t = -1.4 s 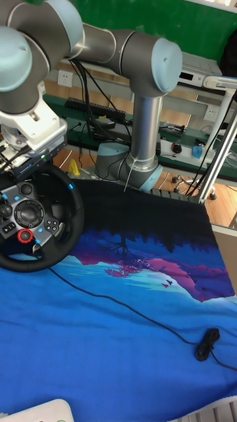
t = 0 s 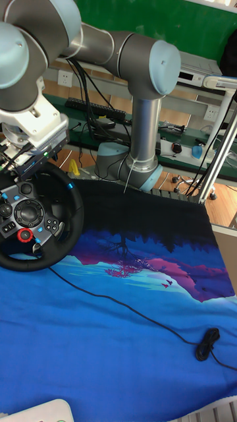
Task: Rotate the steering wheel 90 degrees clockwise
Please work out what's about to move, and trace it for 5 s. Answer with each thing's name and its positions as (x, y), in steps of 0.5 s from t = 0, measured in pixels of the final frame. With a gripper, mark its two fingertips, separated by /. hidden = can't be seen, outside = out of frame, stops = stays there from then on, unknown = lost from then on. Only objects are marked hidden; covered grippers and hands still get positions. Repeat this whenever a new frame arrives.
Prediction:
robot gripper: (39, 174)/(57, 162) (38, 175)/(52, 166) (37, 175)/(47, 169) (39, 178)/(46, 173) (44, 183)/(52, 178) (50, 188)/(58, 184) (55, 190)/(62, 187) (58, 189)/(66, 186) (61, 188)/(69, 185) (64, 185)/(70, 184) (60, 185)/(65, 184)

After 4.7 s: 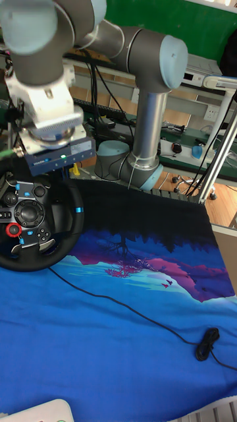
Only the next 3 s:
robot gripper: (65, 184)/(70, 183) (56, 186)/(61, 185) (45, 187)/(50, 188) (39, 188)/(44, 188) (39, 185)/(44, 186) (40, 186)/(46, 186) (43, 186)/(48, 187)

